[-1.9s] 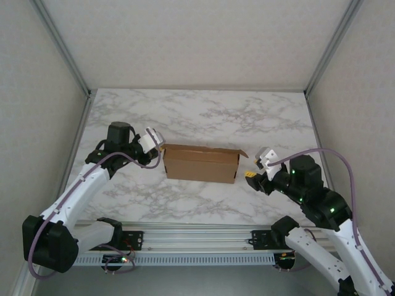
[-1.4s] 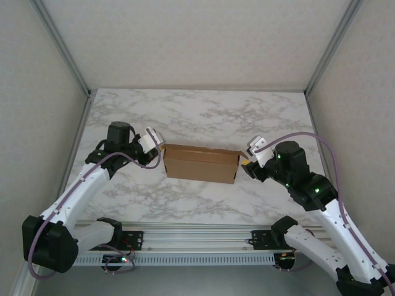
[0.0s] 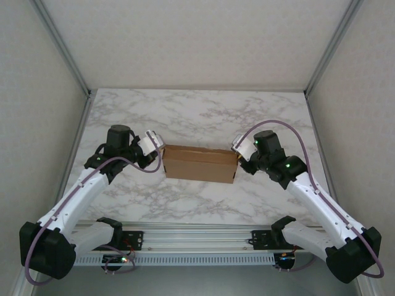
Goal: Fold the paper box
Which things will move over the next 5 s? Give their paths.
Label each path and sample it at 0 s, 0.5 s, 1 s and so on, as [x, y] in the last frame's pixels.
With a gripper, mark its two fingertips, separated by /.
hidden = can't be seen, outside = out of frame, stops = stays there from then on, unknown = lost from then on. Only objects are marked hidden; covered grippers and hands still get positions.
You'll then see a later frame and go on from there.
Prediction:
brown cardboard box: [201, 164] [201, 164] [201, 162] [200, 159] [201, 156] [201, 155] [202, 155] [202, 155] [202, 156] stops
robot's left gripper: [159, 148]/[159, 148] [159, 148]/[159, 148] [160, 148]/[160, 148] [161, 149]/[161, 149] [166, 145]/[166, 145] [167, 143]/[167, 143] [166, 143]/[166, 143] [167, 144]/[167, 144] [166, 147]/[166, 147] [166, 147]/[166, 147] [166, 151]/[166, 151]
robot's right gripper: [241, 156]/[242, 155] [241, 156]/[242, 154] [241, 155]/[241, 154] [239, 150]/[239, 150] [238, 145]/[238, 145] [238, 143]/[238, 143] [237, 142]/[237, 142] [237, 141]/[237, 141] [238, 143]/[238, 143] stops

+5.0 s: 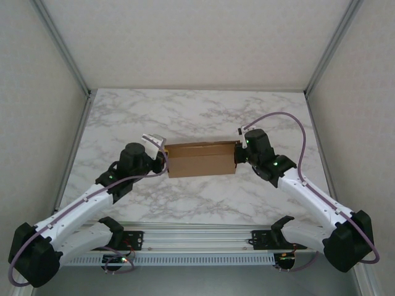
robot's left gripper: [166, 151]/[166, 151] [166, 150]/[166, 150] [166, 150]/[167, 150] [166, 150]/[166, 150] [166, 150]/[166, 150] [166, 150]/[166, 150] [166, 150]/[166, 150] [166, 150]/[166, 150] [166, 151]/[166, 151] [161, 152]/[167, 154] [160, 135]/[166, 135]
robot's right gripper: [238, 146]/[238, 146] [237, 146]/[237, 146] [236, 149]/[239, 148] [228, 153]/[242, 151] [227, 152]/[248, 148] [240, 128]/[250, 128] [237, 130]/[245, 136] [238, 141]/[246, 145] [236, 144]/[241, 146] stops

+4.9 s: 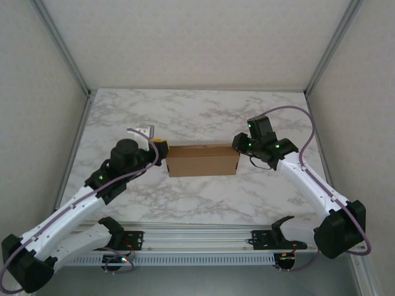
robot's left gripper: [160, 140]/[166, 141] [164, 139]/[168, 139] [162, 146]/[165, 146] [162, 148]/[164, 147] [162, 150]/[164, 149] [162, 150]/[163, 150] [160, 150]/[163, 149] [160, 150]/[163, 150] [160, 151]/[163, 150] [161, 151]/[162, 151] [161, 162]/[162, 162]
robot's right gripper: [236, 143]/[241, 145] [236, 143]/[241, 145] [234, 145]/[239, 147] [233, 146]/[239, 147] [233, 148]/[238, 150] [232, 148]/[238, 151] [232, 153]/[243, 156] [236, 156]/[242, 158] [236, 155]/[238, 156] [235, 155]/[237, 155] [236, 166]/[237, 166]

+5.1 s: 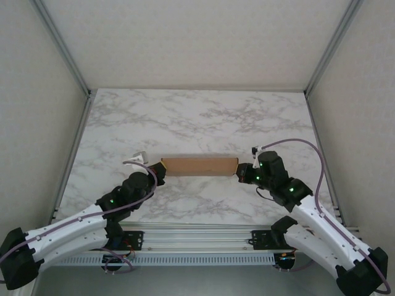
brown cardboard box: [199, 166] [201, 168] [199, 162] [197, 155] [195, 149] stops
robot's left gripper: [162, 163]/[162, 163] [159, 183]/[162, 183] [154, 170]/[163, 168] [160, 168]/[168, 165] [161, 153]/[167, 151] [139, 130]/[159, 125] [106, 145]/[129, 140] [106, 148]/[128, 143] [105, 142]/[126, 137] stops
robot's right gripper: [237, 169]/[237, 169] [236, 189]/[237, 189] [231, 179]/[241, 181] [228, 171]/[233, 173] [224, 156]/[230, 159] [227, 139]/[247, 143] [246, 142]/[270, 140] [268, 149]/[288, 154] [259, 143]/[279, 145] stops

